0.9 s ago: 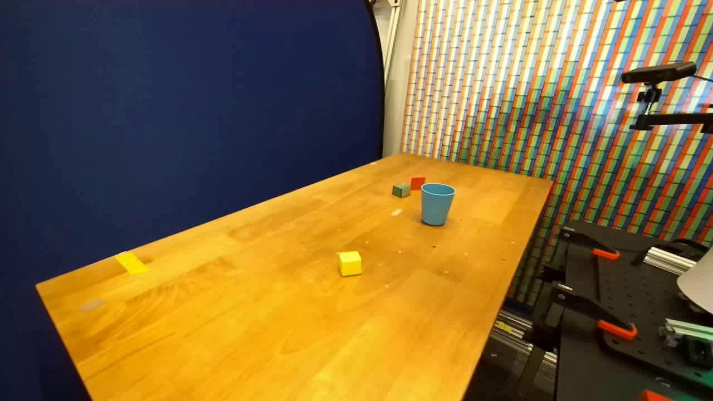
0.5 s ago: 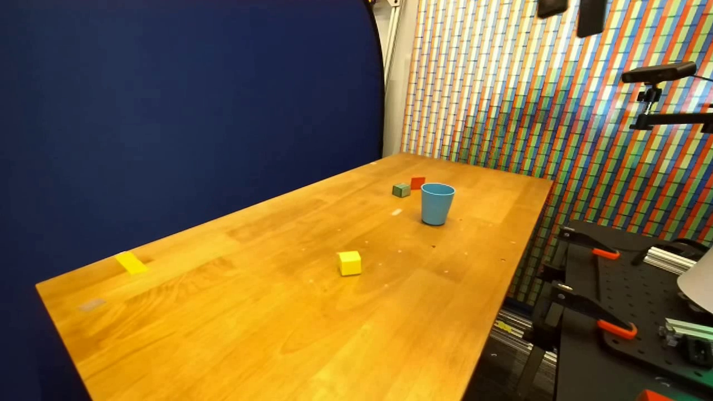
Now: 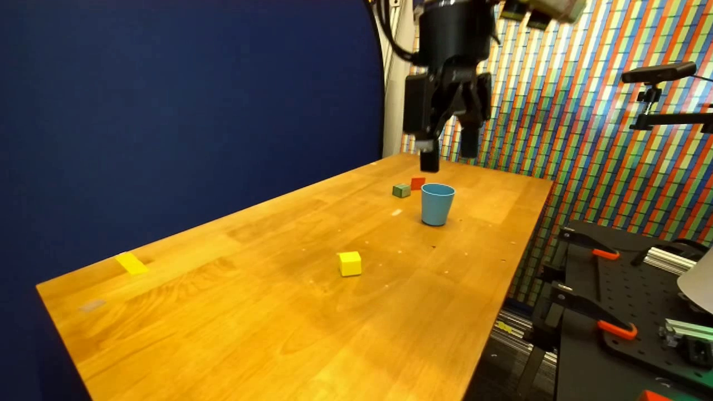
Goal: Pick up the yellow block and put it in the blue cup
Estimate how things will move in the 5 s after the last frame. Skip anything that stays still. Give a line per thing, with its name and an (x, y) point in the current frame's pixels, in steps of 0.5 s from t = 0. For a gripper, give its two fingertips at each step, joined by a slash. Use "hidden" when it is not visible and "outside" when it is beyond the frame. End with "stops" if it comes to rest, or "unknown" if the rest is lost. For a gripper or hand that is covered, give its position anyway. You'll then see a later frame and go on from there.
yellow block: (350, 263) (350, 263) (350, 263) (350, 263) (350, 260) (346, 257) (346, 257) (346, 257) (350, 250) (358, 232) (366, 213)
gripper: (466, 156)/(431, 170) (402, 211)/(370, 232) (374, 232)/(341, 254) (371, 246)/(342, 267) (366, 266)/(356, 274) (372, 228)/(368, 230) (379, 192)/(362, 200) (380, 215)/(343, 231) (375, 244)/(342, 263) (357, 258)/(331, 275) (357, 235)/(344, 242)

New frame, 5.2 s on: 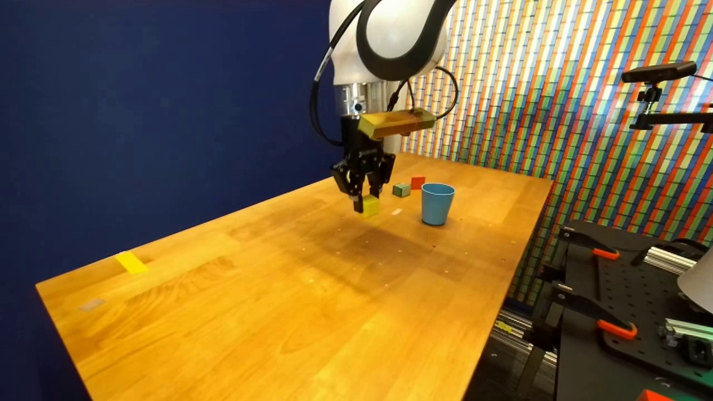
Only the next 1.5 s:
yellow block: (369, 206) (401, 192) (434, 179) (456, 169)
gripper: (374, 206)/(360, 212) (433, 167)/(418, 171) (459, 164)/(445, 168) (461, 173)/(444, 179)

